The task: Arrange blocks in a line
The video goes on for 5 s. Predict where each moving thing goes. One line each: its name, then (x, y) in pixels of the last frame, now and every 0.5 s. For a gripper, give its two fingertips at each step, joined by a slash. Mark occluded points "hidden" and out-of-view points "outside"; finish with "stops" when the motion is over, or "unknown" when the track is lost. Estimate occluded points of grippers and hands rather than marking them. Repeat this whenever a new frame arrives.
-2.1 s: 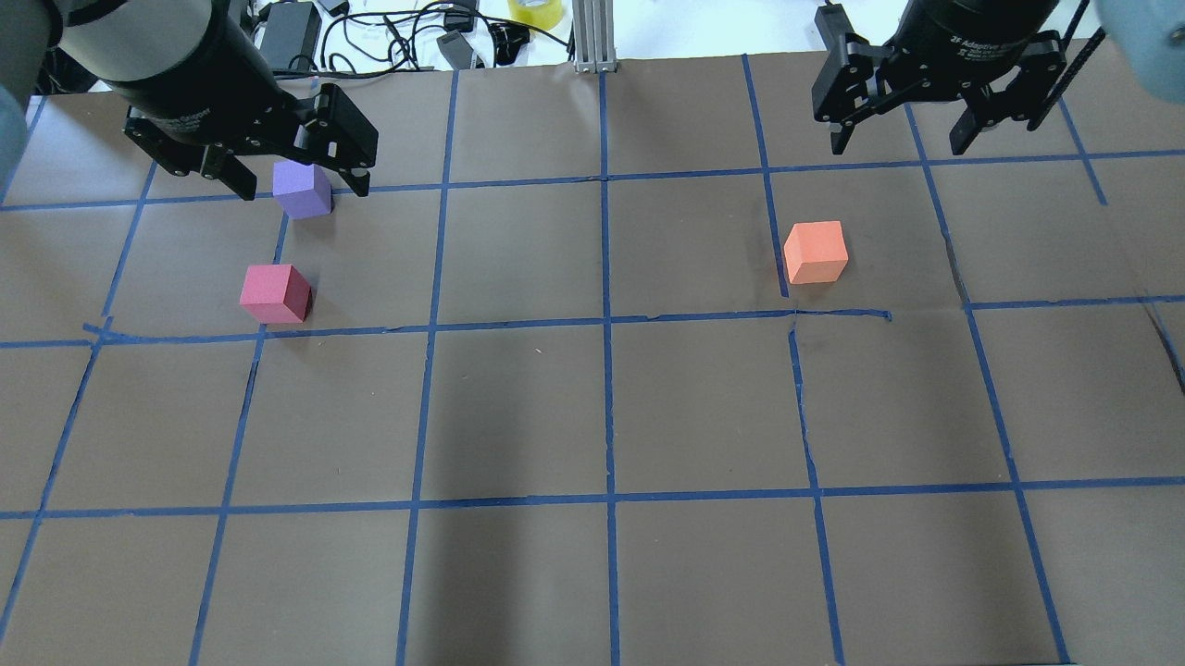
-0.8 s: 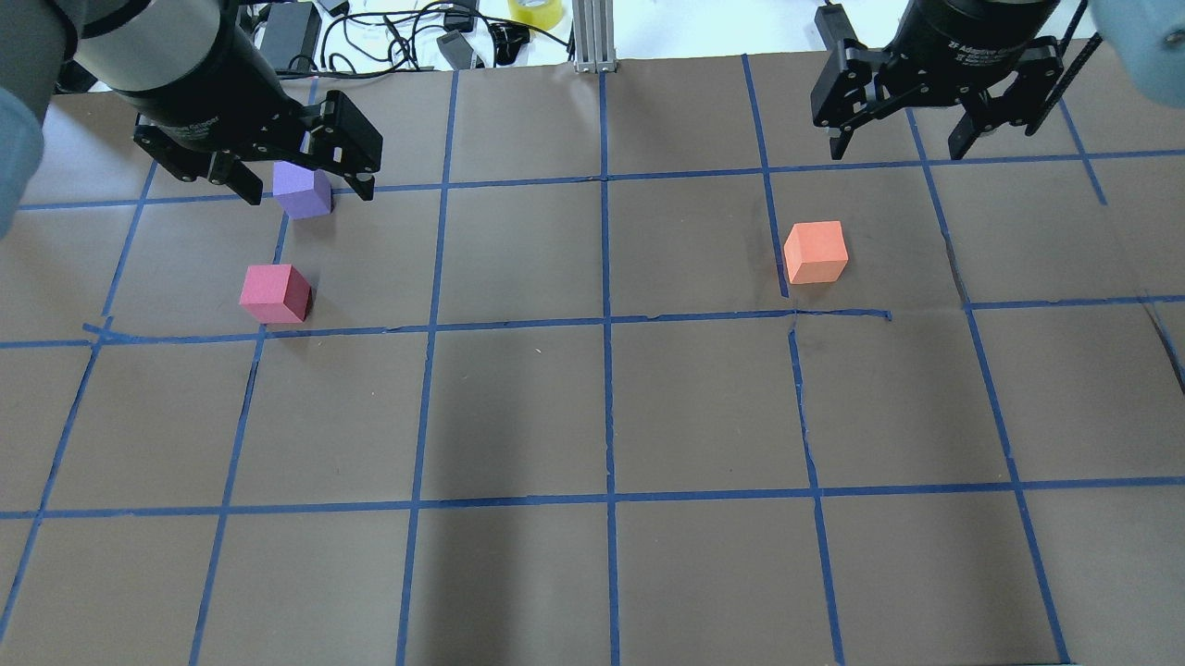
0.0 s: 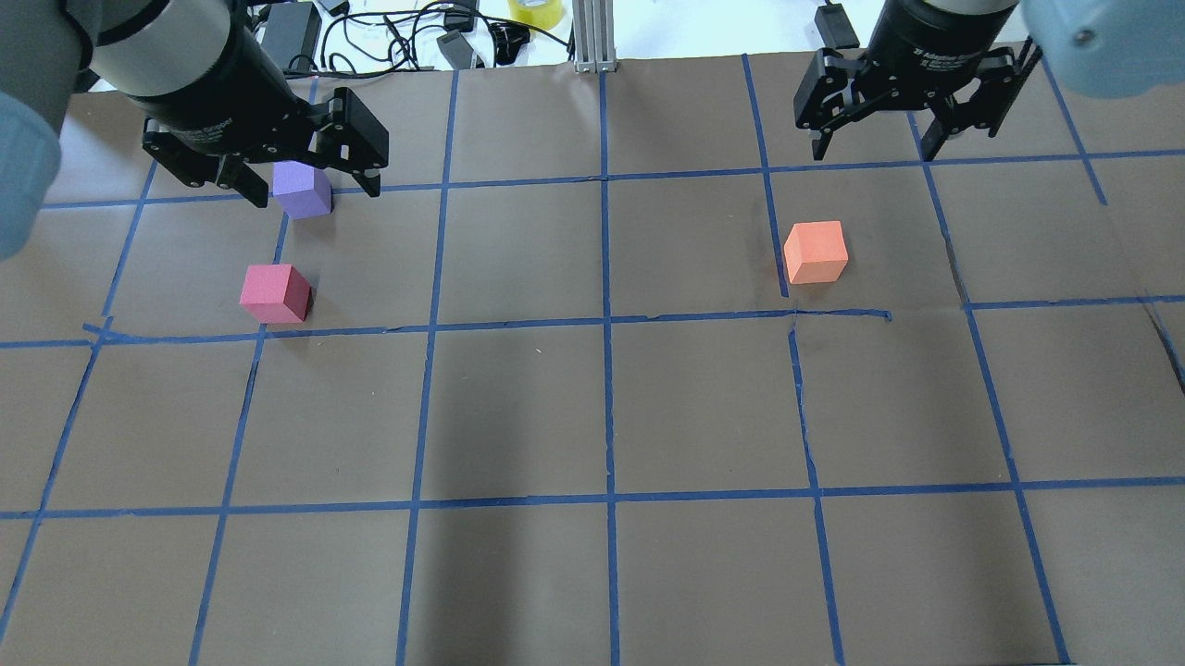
orange block: (815, 252) (815, 252) (815, 252) (815, 252) (812, 246) (809, 240) (785, 216) (683, 208) (619, 222) (592, 247) (581, 267)
robot's left gripper: (272, 199)/(373, 188) (272, 200)/(373, 188) (273, 200)/(374, 187) (273, 199)/(374, 186) (285, 208)/(384, 196) (285, 219)/(383, 207) (282, 220)/(381, 209) (261, 214)/(361, 204) (241, 209)/(342, 198) stops
robot's right gripper: (821, 151)/(919, 152) (792, 166)/(869, 165) (784, 201)/(852, 198) (780, 231)/(843, 228) (783, 240)/(839, 238) (791, 243)/(830, 241) (767, 206)/(807, 205) (657, 192)/(696, 192) (580, 210)/(618, 211) (563, 240)/(601, 239) (566, 256)/(606, 255)

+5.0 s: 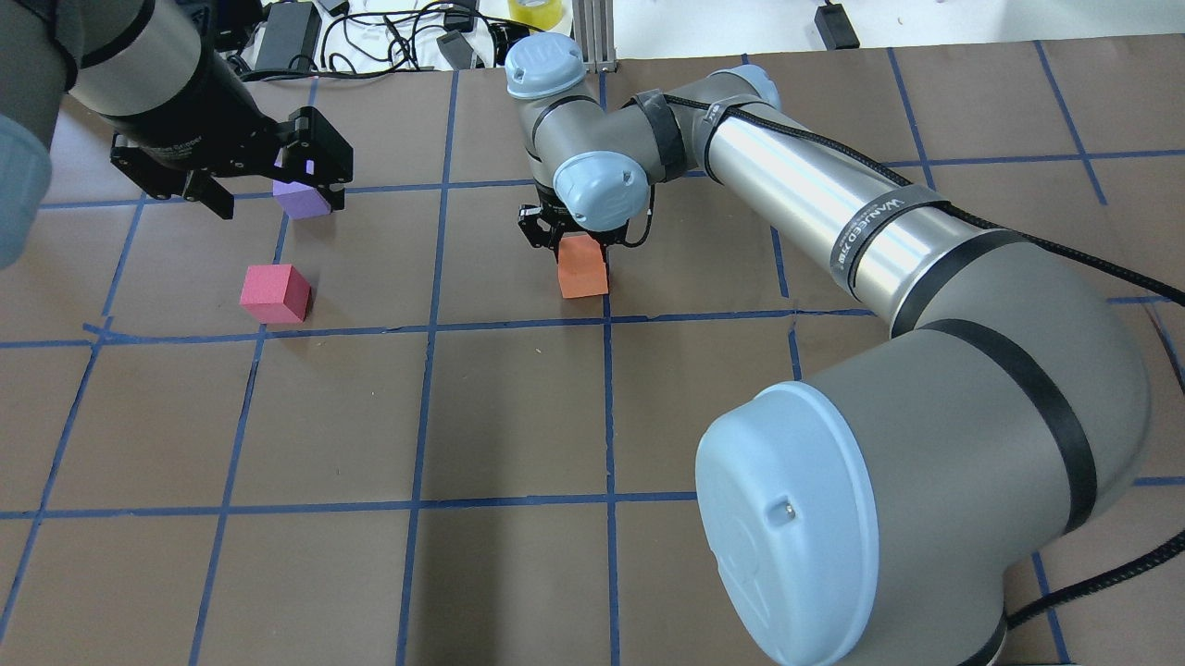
orange block: (581, 266) (583, 268) (583, 268) (583, 268) (583, 268) (583, 268) (583, 268) (582, 266) (580, 259) (491, 223) (363, 200)
robot's left gripper: (237, 211)/(338, 201) (236, 211)/(337, 202) (234, 207)/(335, 199) (302, 196)/(394, 182) (438, 191)/(518, 178) (521, 227)/(588, 217) (547, 251)/(610, 242) (550, 261)/(610, 251) (560, 252)/(594, 246) (479, 216)/(511, 211) (338, 190)/(371, 185)
robot's right gripper: (566, 255)/(606, 254) (558, 251)/(620, 249) (624, 185)/(696, 182) (744, 145)/(835, 135) (787, 169)/(885, 158) stops

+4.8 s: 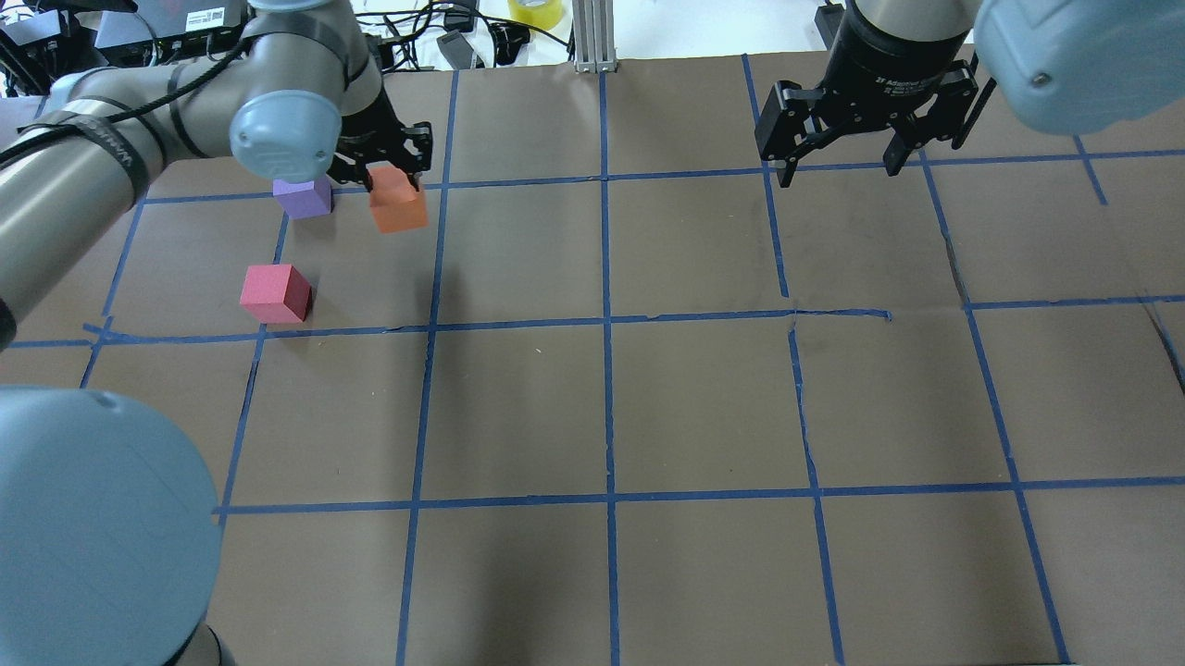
orange block: (396, 200) (304, 203) (267, 221) (277, 228) (286, 236) (287, 240) stops
robot's left gripper: (380, 193)/(414, 187) (279, 195)/(312, 193) (253, 212)/(284, 211) (265, 220)/(295, 218) (271, 230)/(300, 227) (272, 234)/(302, 232) (273, 234)/(303, 233) (272, 237)/(307, 235) (254, 223)/(307, 221) (255, 191)/(322, 190) (317, 175)/(398, 182)

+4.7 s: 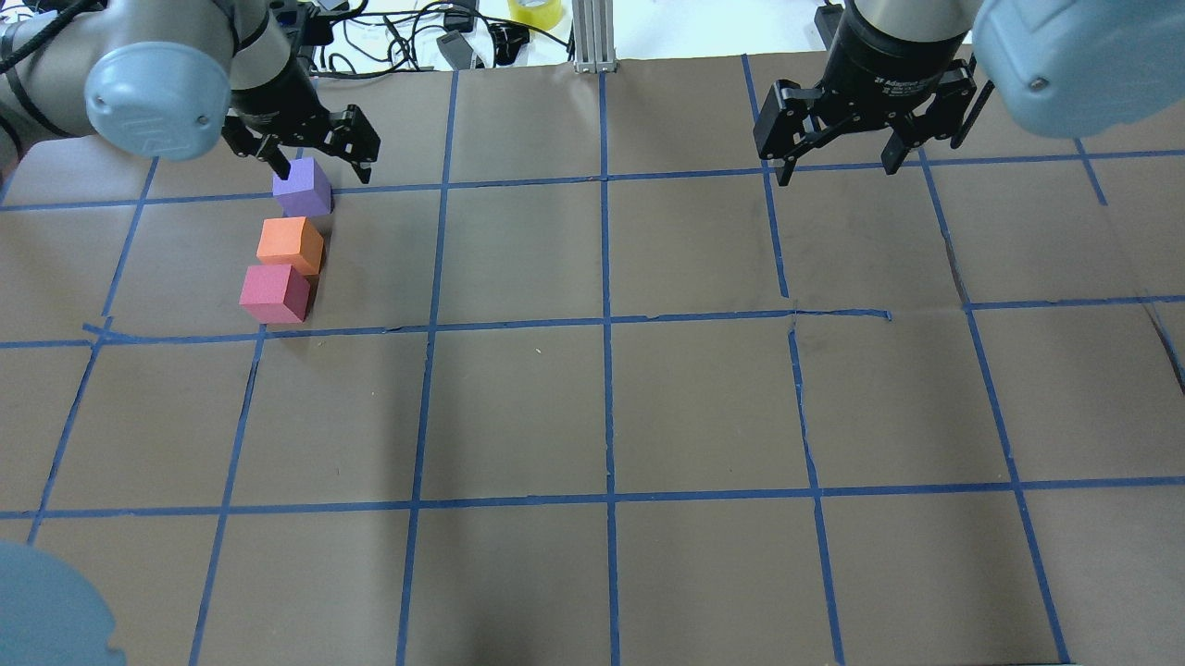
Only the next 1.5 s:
robot's left gripper: (291, 176)/(365, 178) (302, 178)/(390, 186) (261, 191)/(361, 199) (230, 204)/(334, 209)

